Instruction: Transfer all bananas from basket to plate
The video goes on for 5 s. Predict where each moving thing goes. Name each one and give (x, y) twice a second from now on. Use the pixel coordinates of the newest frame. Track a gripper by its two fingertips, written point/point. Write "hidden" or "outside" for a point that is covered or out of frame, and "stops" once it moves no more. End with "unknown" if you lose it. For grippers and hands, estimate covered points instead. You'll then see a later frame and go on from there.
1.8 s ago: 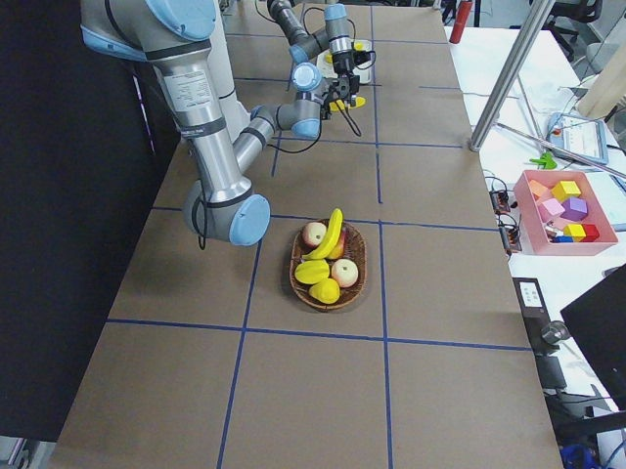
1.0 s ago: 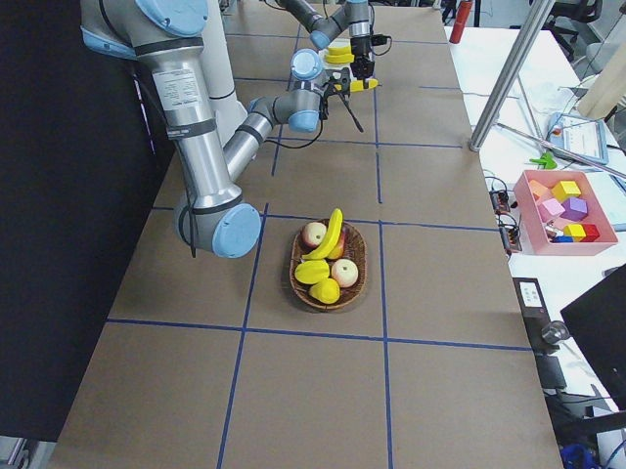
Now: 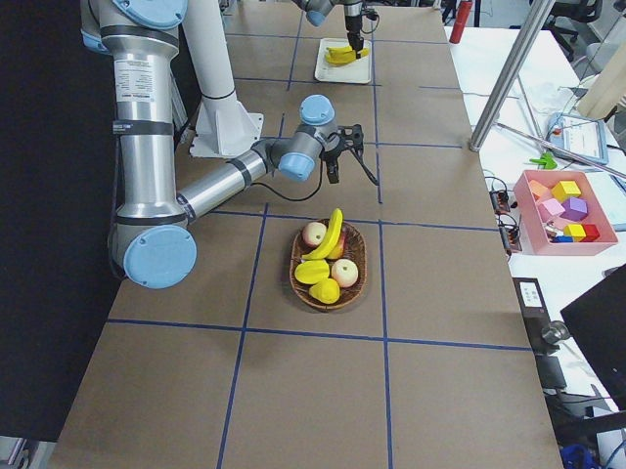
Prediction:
robot's right gripper: (334, 154)/(337, 179) (334, 168)/(336, 192) (339, 198)/(347, 221) (342, 215)/(354, 239) (333, 217)/(346, 241) (327, 230)/(341, 254) (324, 231)/(337, 256) (323, 229)/(335, 254) stops

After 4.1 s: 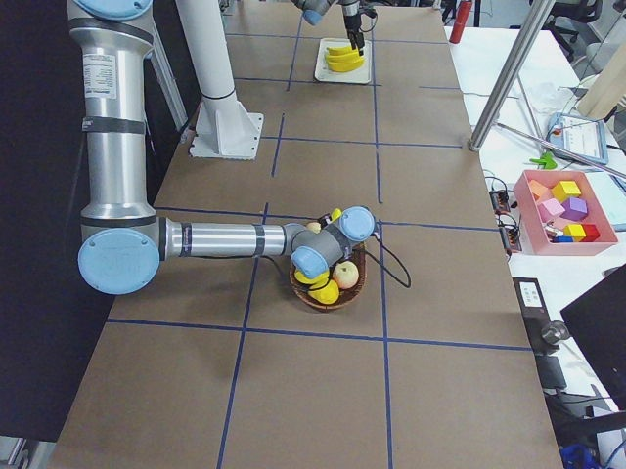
yellow banana: (329, 237) (329, 237) (329, 236) (331, 235) (338, 231) (346, 228) (349, 200) (349, 157) (349, 116) (335, 104) (332, 103)
robot's left gripper: (354, 51)/(360, 56) (352, 51)/(359, 57) (352, 51)/(359, 56) (353, 51)/(359, 57) (352, 51)/(359, 56) (351, 51)/(358, 56) (352, 52)/(359, 56) (360, 58)/(369, 59) (352, 73)/(360, 70) (345, 86)/(355, 80) (342, 95)/(352, 88)
robot's right gripper: (323, 229)/(335, 253) (322, 227)/(335, 251) (321, 227)/(334, 252) (321, 233)/(330, 250) (322, 234)/(328, 247) (328, 233)/(333, 244) (346, 206)/(349, 217) (357, 155)/(359, 166) (343, 120)/(344, 130) (332, 107)/(334, 117) (330, 105)/(331, 114)

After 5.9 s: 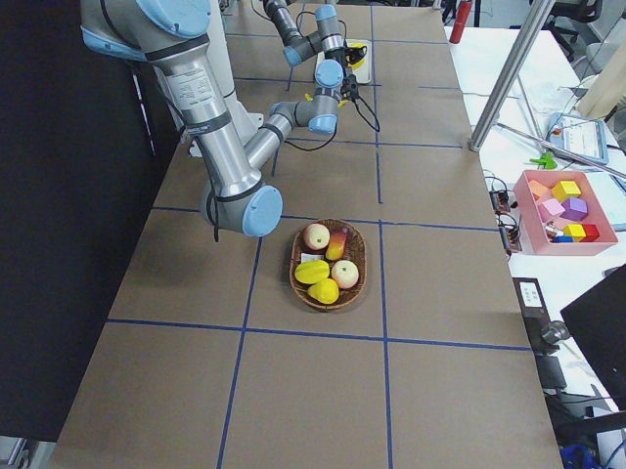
yellow banana: (327, 102) (327, 102) (334, 97) (346, 89) (352, 76) (346, 56) (347, 49) (348, 45) (347, 47) stops
robot's left gripper: (342, 105)/(350, 99) (343, 106)/(347, 103) (344, 106)/(349, 103) (354, 104)/(358, 101) (358, 83)/(362, 82) (352, 60)/(355, 60) (355, 53)/(358, 53) (353, 47)/(356, 48) (349, 40)/(355, 41) (356, 25)/(361, 25) outside/(367, 3)
robot's right gripper: (325, 102)/(327, 111) (325, 101)/(327, 113) (325, 93)/(328, 117) (322, 84)/(326, 108) (330, 96)/(333, 121) (343, 109)/(344, 134) (347, 116)/(348, 141) (352, 124)/(353, 149) (363, 143)/(367, 167) (376, 169)/(382, 194) (380, 209)/(389, 237)

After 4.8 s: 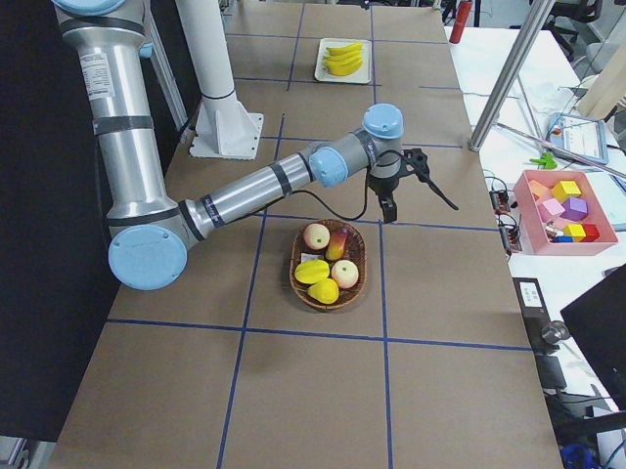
robot's left gripper: (363, 9)/(366, 11) outside outside outside stops
robot's right gripper: (380, 195)/(388, 221) (377, 224)/(384, 254) (374, 233)/(379, 264) (369, 251)/(372, 282) (362, 253)/(360, 286) (347, 290)/(348, 325) (347, 298)/(348, 334) stops

